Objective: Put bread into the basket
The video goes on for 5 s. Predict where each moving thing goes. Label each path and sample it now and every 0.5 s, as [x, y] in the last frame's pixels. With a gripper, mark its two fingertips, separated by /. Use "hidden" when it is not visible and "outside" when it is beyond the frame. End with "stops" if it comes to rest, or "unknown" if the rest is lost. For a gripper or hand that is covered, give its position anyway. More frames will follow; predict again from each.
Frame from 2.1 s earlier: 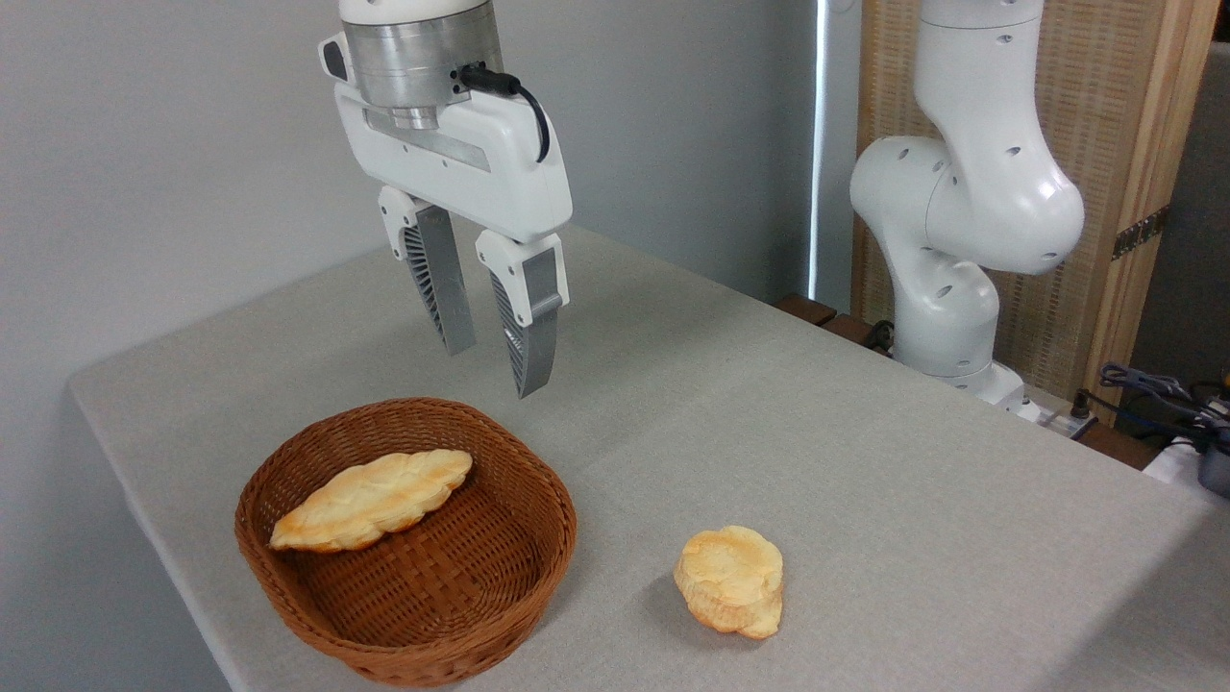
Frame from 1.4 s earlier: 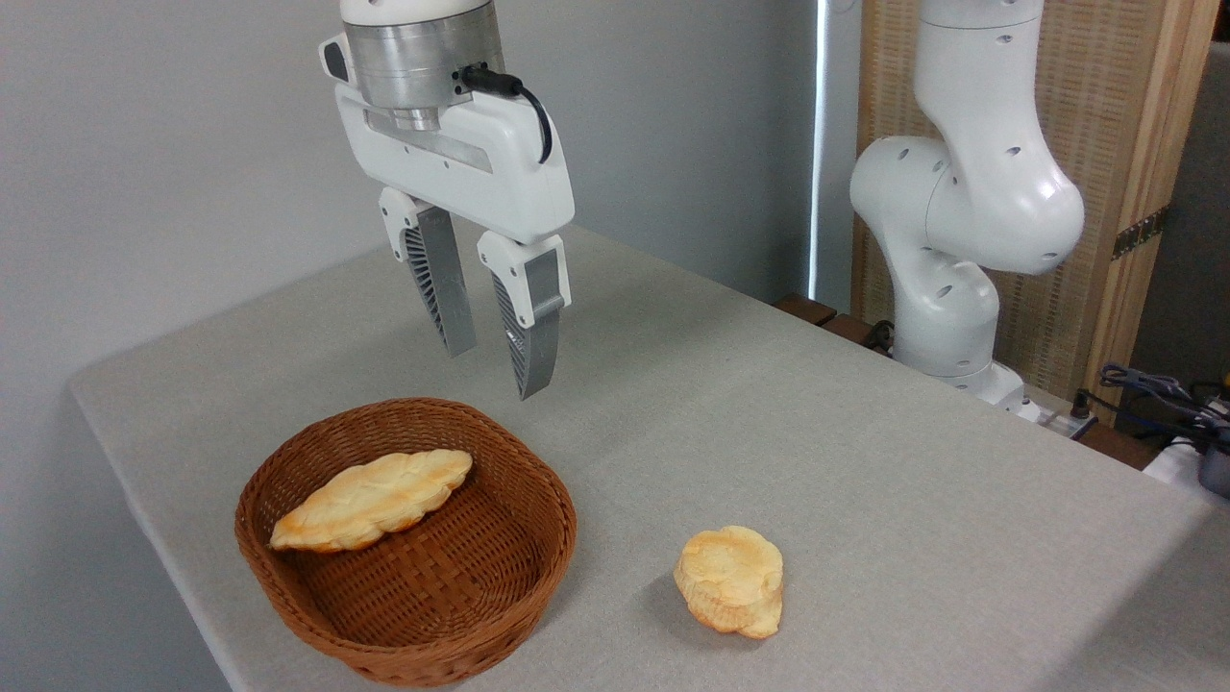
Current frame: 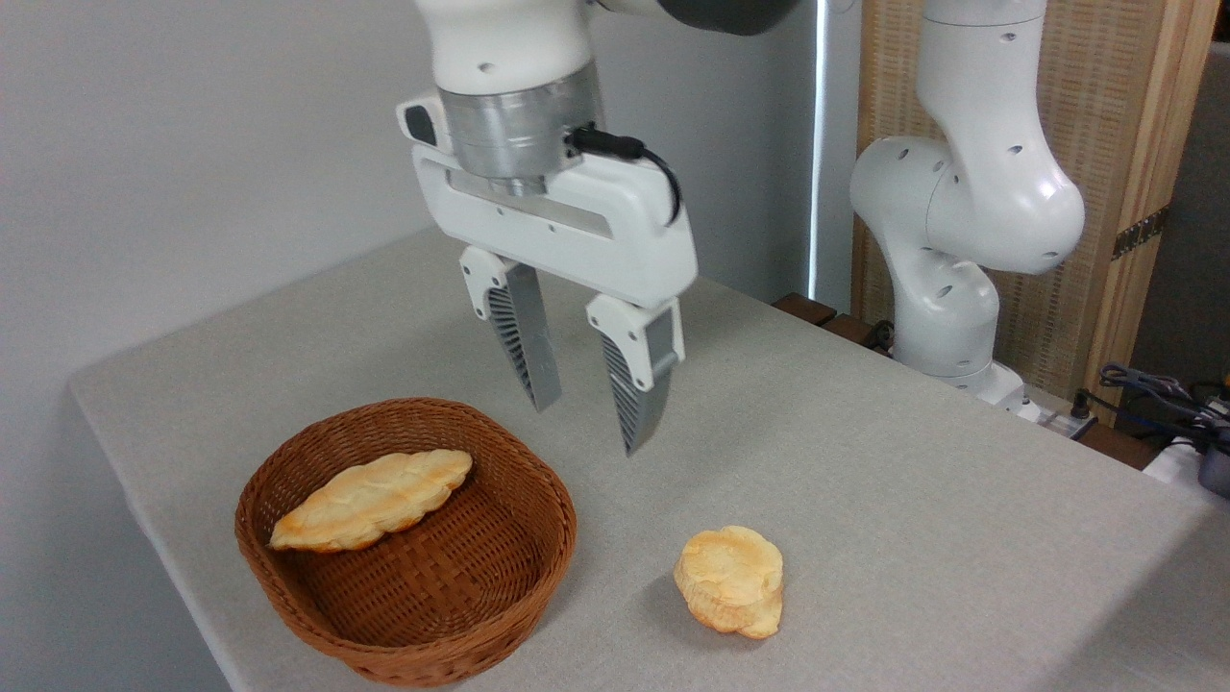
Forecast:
robot gripper: [548, 406]/[638, 450] [639, 449]/[726, 499] [678, 491]/[771, 544] [700, 526]/[797, 580] [701, 534]/[796, 586] [696, 532]/[788, 586] [694, 533]/[786, 588] [693, 534]/[783, 589] [696, 540]/[789, 592] [695, 545]/[788, 596] [690, 547]/[781, 599]

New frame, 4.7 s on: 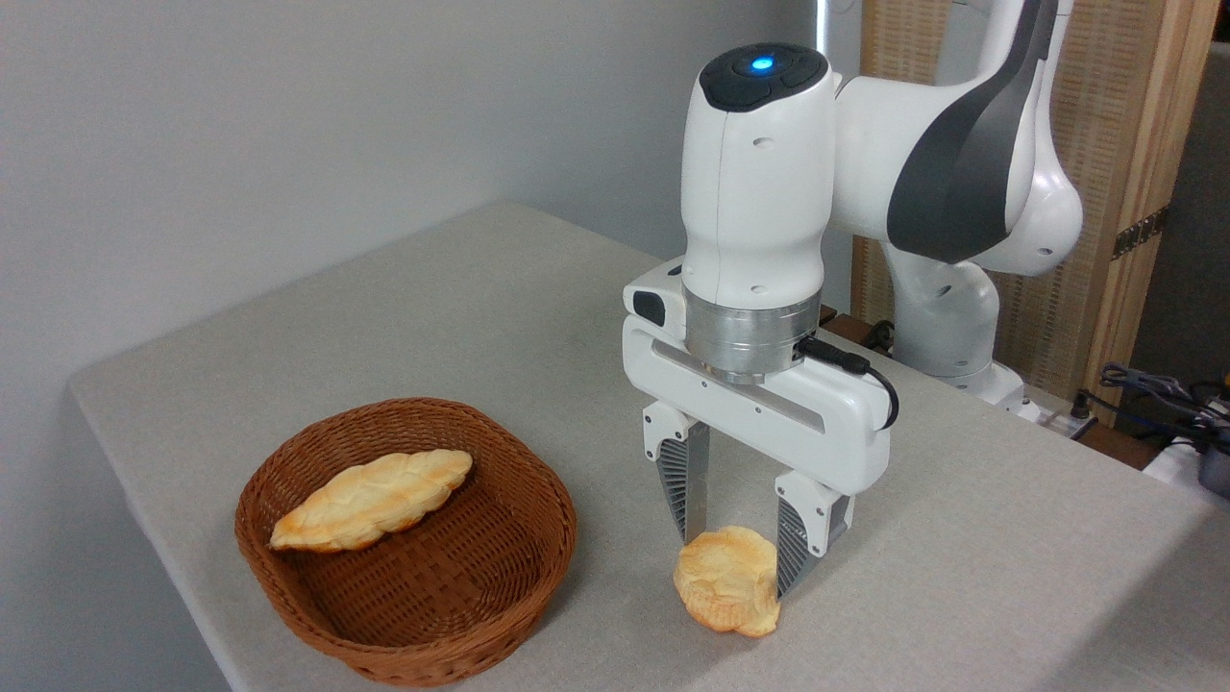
round bread roll: [728, 581] [725, 577] [717, 571] [706, 566] [673, 551] [551, 501] [428, 450] [401, 451] [380, 443] [382, 490] [392, 553]
robot gripper: [692, 546]/[784, 598] [688, 548]/[778, 600] [682, 542]/[767, 594] [680, 538]/[747, 581] [656, 525]/[705, 560] [543, 476]/[579, 504] [430, 427]/[452, 448] [403, 429]/[424, 452] [382, 420]/[406, 446] [382, 406]/[415, 438] [388, 393]/[430, 431]

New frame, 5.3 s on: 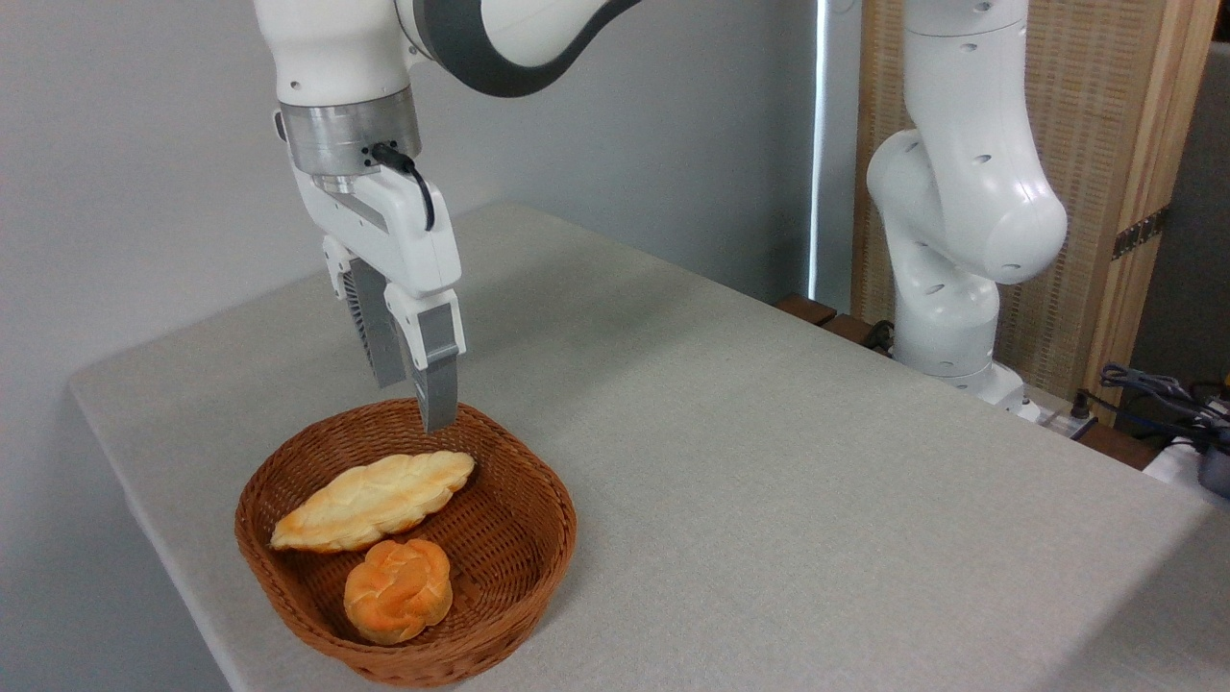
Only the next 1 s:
robot gripper: [392, 384]/[440, 427] [394, 323]/[457, 361] [407, 313]/[471, 350]

